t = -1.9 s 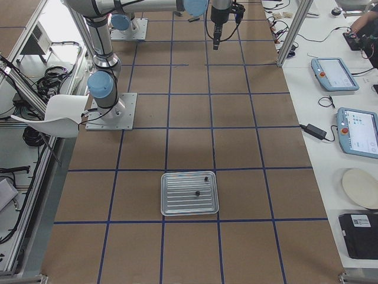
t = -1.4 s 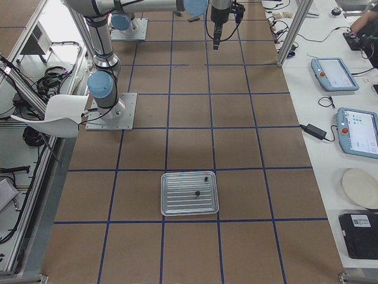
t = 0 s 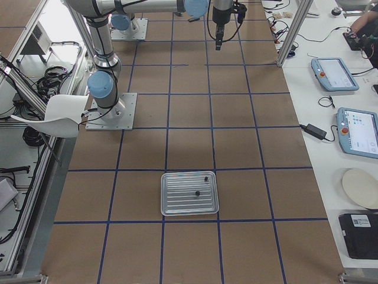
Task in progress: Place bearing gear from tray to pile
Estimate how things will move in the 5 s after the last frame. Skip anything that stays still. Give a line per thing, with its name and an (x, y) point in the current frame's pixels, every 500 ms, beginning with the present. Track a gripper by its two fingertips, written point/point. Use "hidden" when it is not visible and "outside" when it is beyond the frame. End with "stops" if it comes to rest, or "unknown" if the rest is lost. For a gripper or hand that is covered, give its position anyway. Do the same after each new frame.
small black bearing gear: (198, 193) (198, 193) (198, 193) (198, 193) (198, 193) hidden hidden hidden (203, 186) (217, 140) (216, 111)
robot's right gripper: (219, 38)/(218, 50) (223, 48)/(223, 62) (214, 92)/(217, 109) (202, 151)/(206, 171) (200, 181)/(205, 200) (196, 185)/(203, 203) (196, 187)/(202, 202) (197, 192)/(200, 198) (200, 184)/(202, 189) (215, 137)/(216, 141) (226, 92)/(226, 96)

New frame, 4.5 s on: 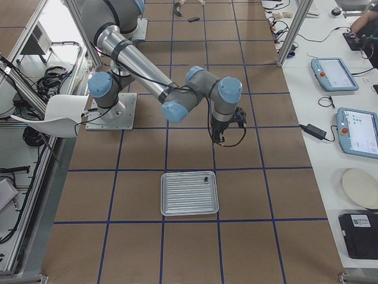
small black bearing gear: (217, 141) (216, 111) (215, 82) (213, 62) (209, 64) (207, 65) hidden hidden (207, 65) stops
robot's left gripper: outside outside outside outside outside outside outside/(204, 2) (212, 23)/(212, 30) (210, 47)/(210, 55) (208, 56)/(208, 65) (207, 59)/(206, 68)
robot's right gripper: (214, 138)/(215, 142) (226, 93)/(225, 96) (224, 69)/(223, 72) (213, 59)/(212, 62) (207, 62)/(207, 65) (211, 63)/(210, 69) (223, 76)/(224, 86) (224, 121)/(229, 135) (215, 162)/(224, 178) (207, 174)/(217, 187) (204, 176)/(212, 188)

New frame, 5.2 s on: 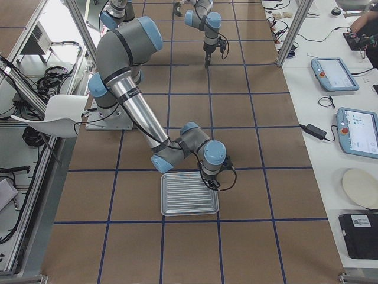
small black bearing gear: (207, 65) (207, 50) (208, 34) (208, 23) hidden hidden hidden hidden hidden hidden hidden
small black bearing gear: hidden hidden hidden (221, 118) (217, 95) (214, 72) (212, 62) stops
robot's left gripper: (206, 61)/(206, 68) (208, 62)/(208, 65) (210, 43)/(210, 45) (206, 21)/(205, 23) (200, 15)/(199, 17) (195, 10)/(195, 12) (195, 8)/(195, 11) (202, 1)/(201, 8) (208, 13)/(208, 21) (208, 36)/(208, 44) (212, 49)/(213, 57)
robot's right gripper: (203, 176)/(211, 188) (206, 180)/(208, 182) (210, 158)/(212, 160) (221, 114)/(222, 116) (220, 77)/(220, 79) (213, 63)/(213, 64) (212, 61)/(211, 65) (224, 57)/(223, 68) (215, 48)/(213, 60) (209, 45)/(207, 57) (208, 42)/(207, 54)

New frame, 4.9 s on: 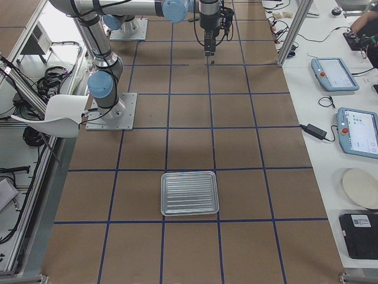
robot's left gripper: (211, 47)/(212, 56) (212, 55)/(214, 64) (212, 58)/(214, 65) (213, 61)/(214, 63) (214, 37)/(215, 39) (208, 14)/(208, 17) (199, 11)/(199, 13) (196, 12)/(196, 14) (195, 13)/(194, 15) (196, 11)/(196, 14) (201, 5)/(201, 10)
robot's right gripper: (209, 44)/(207, 56) (207, 35)/(205, 47) (208, 35)/(206, 46) (208, 35)/(206, 46) (209, 35)/(207, 46) stops

